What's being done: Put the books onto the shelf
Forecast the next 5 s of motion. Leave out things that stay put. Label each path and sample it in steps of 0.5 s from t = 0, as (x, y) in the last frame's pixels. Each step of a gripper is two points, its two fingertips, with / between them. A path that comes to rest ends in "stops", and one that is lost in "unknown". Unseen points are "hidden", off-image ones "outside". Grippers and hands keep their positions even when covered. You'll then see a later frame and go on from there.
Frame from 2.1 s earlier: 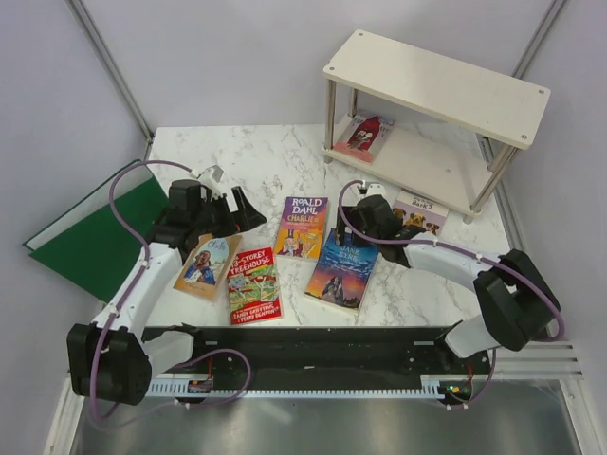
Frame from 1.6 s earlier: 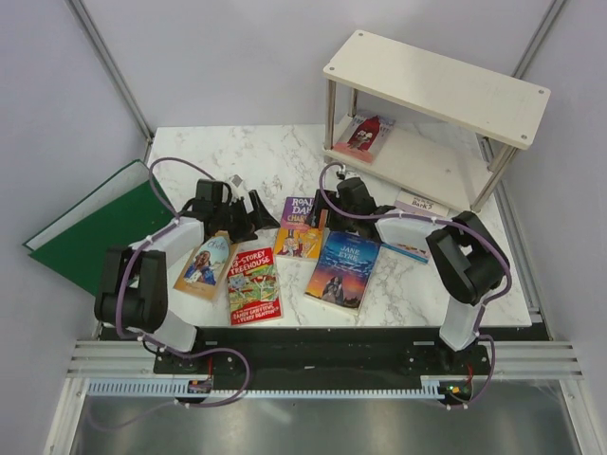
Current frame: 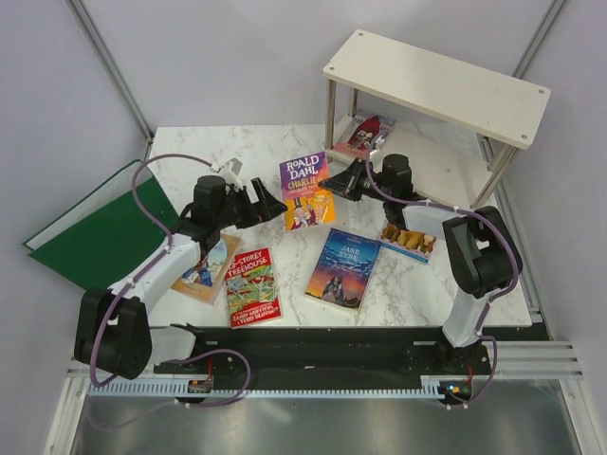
Roald Dahl Charlie book: (307, 191) (303, 190) (307, 196) (316, 185) (320, 181) (326, 166) (332, 149) (339, 133) (395, 76) (423, 59) (429, 62)
robot's left gripper: (264, 214)/(286, 207) (281, 206)/(289, 203) (292, 204)/(292, 204) (300, 193)/(300, 192) (303, 188)/(303, 188) (304, 186)/(304, 186) (296, 197)/(298, 195) (268, 208)/(279, 206) (272, 229)/(287, 227) (294, 246)/(317, 250) (291, 247)/(315, 250)
robot's right gripper: (321, 187)/(321, 187) (316, 184)/(316, 185) (320, 193)/(322, 197) (331, 216)/(332, 221) (334, 221)/(334, 225) (335, 218)/(335, 219) (335, 211)/(336, 211) (349, 170)/(351, 170) (387, 111)/(389, 111) (427, 91)/(429, 92) (431, 93)/(432, 95)

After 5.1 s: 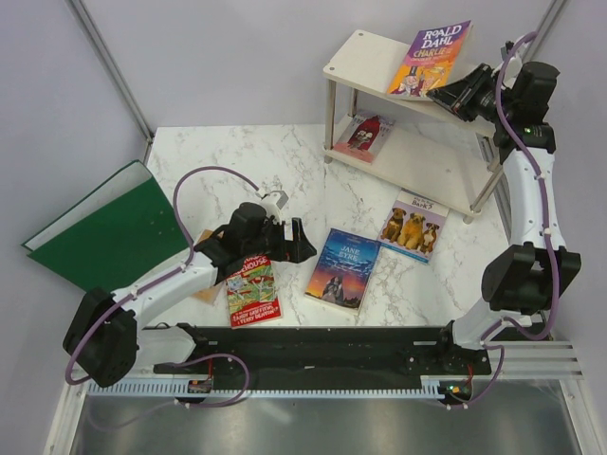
Roald Dahl Charlie book: (430, 63) (430, 72) stops
blue Jane Eyre book: (342, 269) (342, 269) (342, 269) (342, 269) (342, 269) (342, 269) (344, 269) (340, 268) (335, 266) (334, 248) (337, 228)
robot's left gripper: (291, 247)/(315, 250) (289, 246)/(313, 250) (285, 248)/(310, 252) (284, 250)/(309, 254) (287, 265)/(312, 267) (304, 266)/(327, 267) (311, 268)/(333, 268) (313, 268)/(335, 268) (312, 268)/(335, 268) (301, 245)/(326, 248) (297, 232)/(315, 237)
robot's right gripper: (431, 94)/(432, 95) (432, 99)/(434, 102) (430, 91)/(440, 106) (423, 111)/(437, 130) (383, 221)/(401, 232) (378, 274)/(386, 280) (368, 266)/(379, 275) (348, 264)/(358, 270) (344, 270)/(346, 272) (341, 254)/(343, 254) (337, 232)/(338, 232)

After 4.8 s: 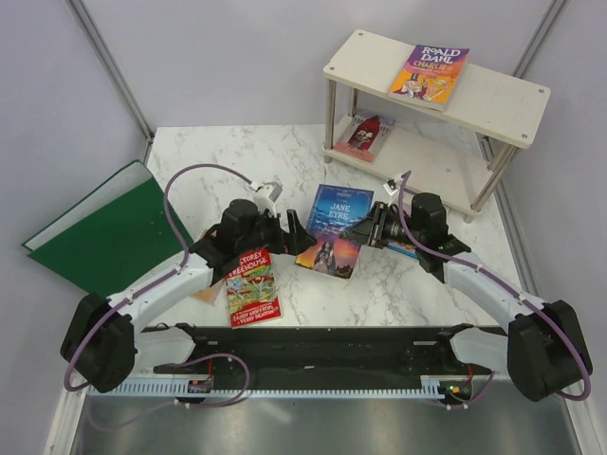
blue Jane Eyre book: (335, 230) (338, 226) (342, 222) (350, 210) (356, 192) (358, 189) (361, 192) (364, 197) (381, 207) (383, 187) (396, 182)
robot's left gripper: (292, 236)/(315, 240) (312, 230)/(321, 233) (320, 231)/(323, 231) (331, 213)/(333, 212) (341, 196)/(341, 195) (342, 194)/(342, 193) (344, 202)/(344, 200) (339, 206)/(341, 203) (294, 203)/(310, 199) (277, 215)/(295, 212) (277, 224)/(295, 221)
robot's right gripper: (340, 236)/(342, 236) (335, 228)/(336, 228) (343, 232)/(354, 236) (353, 241)/(361, 247) (354, 243)/(360, 251) (350, 236)/(354, 242) (358, 234)/(361, 238) (358, 234)/(361, 236) (370, 221)/(374, 225) (373, 202)/(378, 206) (383, 194)/(387, 198)

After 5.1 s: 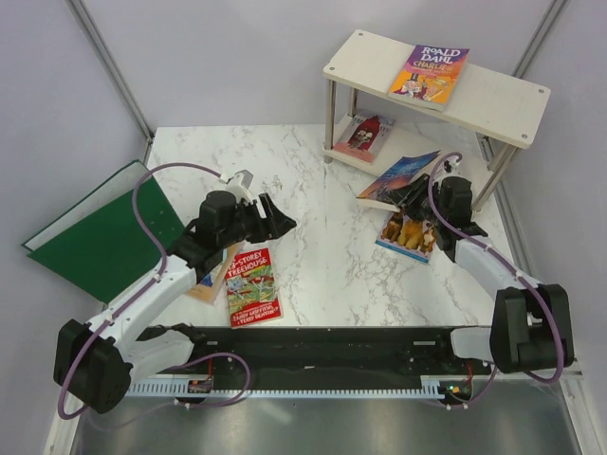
blue Jane Eyre book: (399, 181) (409, 175) (410, 173) (412, 176) (412, 174) (412, 172) (413, 174) (413, 174) (413, 174) (413, 174) (415, 169)
robot's left gripper: (277, 226)/(295, 222) (277, 232)/(295, 229) (277, 234)/(294, 231) (277, 238)/(294, 235) (277, 242)/(293, 239) (277, 245)/(293, 242) (280, 247)/(295, 245) (280, 250)/(295, 248) stops
robot's right gripper: (387, 193)/(392, 197) (398, 187)/(402, 192) (401, 189)/(406, 195) (403, 197)/(413, 209) (409, 197)/(413, 202) (410, 194)/(414, 199) (413, 185)/(425, 201) (422, 184)/(438, 202) (402, 195)/(402, 195) (390, 212)/(390, 212) (399, 201)/(399, 201)

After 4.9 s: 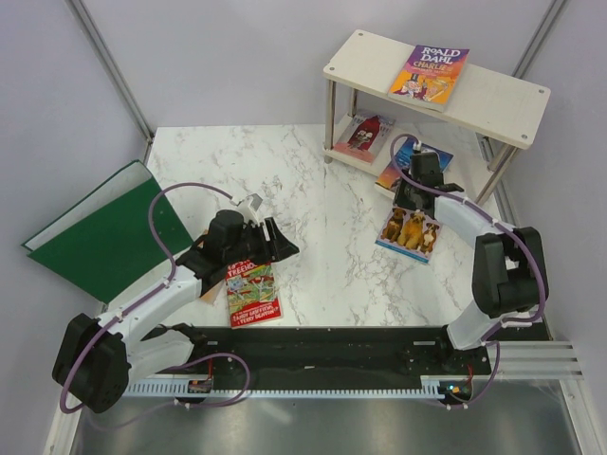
book with dogs on cover: (414, 226) (414, 226) (414, 226) (414, 226) (410, 220) (406, 218) (406, 218) (406, 218) (403, 212) stops
robot's left gripper: (283, 251)/(298, 249) (283, 252)/(298, 250) (285, 253)/(299, 251) (318, 246)/(333, 244) (356, 236)/(370, 233) (357, 241)/(371, 238) (340, 228)/(354, 226) (368, 216)/(368, 216) (385, 242)/(385, 242) (370, 234)/(370, 234) (385, 220)/(385, 220)
robot's right gripper: (398, 201)/(398, 201) (402, 196)/(402, 196) (397, 193)/(401, 194) (398, 218)/(420, 233) (417, 236)/(430, 254) (413, 246)/(413, 246) (406, 255)/(409, 258) (405, 234)/(417, 251) (405, 221)/(415, 237) stops

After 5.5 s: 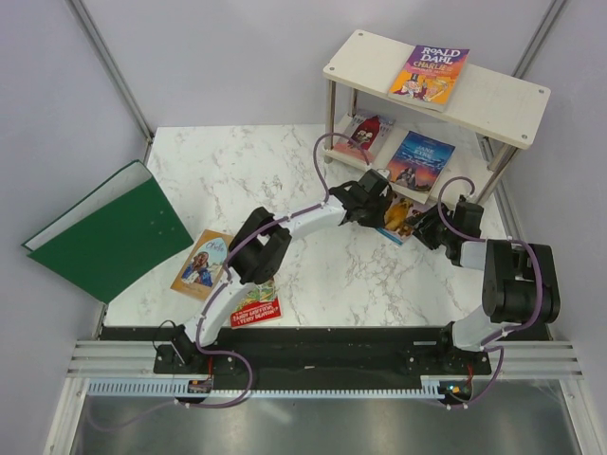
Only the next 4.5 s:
book with dogs on cover: (402, 208) (396, 206) (392, 205) (391, 205) (390, 204) (369, 205) (347, 227) (341, 237) stops
robot's left gripper: (383, 229)/(383, 229) (388, 265)/(388, 265) (360, 242)/(360, 242) (367, 188)/(367, 188) (369, 217)/(369, 217) (377, 227)/(377, 227) (370, 236)/(370, 236) (323, 232)/(323, 232) (311, 251)/(311, 251) (310, 253)/(310, 253)
robot's right gripper: (405, 223)/(413, 232) (391, 228)/(395, 233) (390, 228)/(395, 234) (394, 226)/(400, 233) (396, 221)/(401, 228) (389, 217)/(391, 219) (366, 216)/(368, 218) (365, 220)/(368, 223) (366, 231)/(370, 233) (375, 225)/(381, 228)

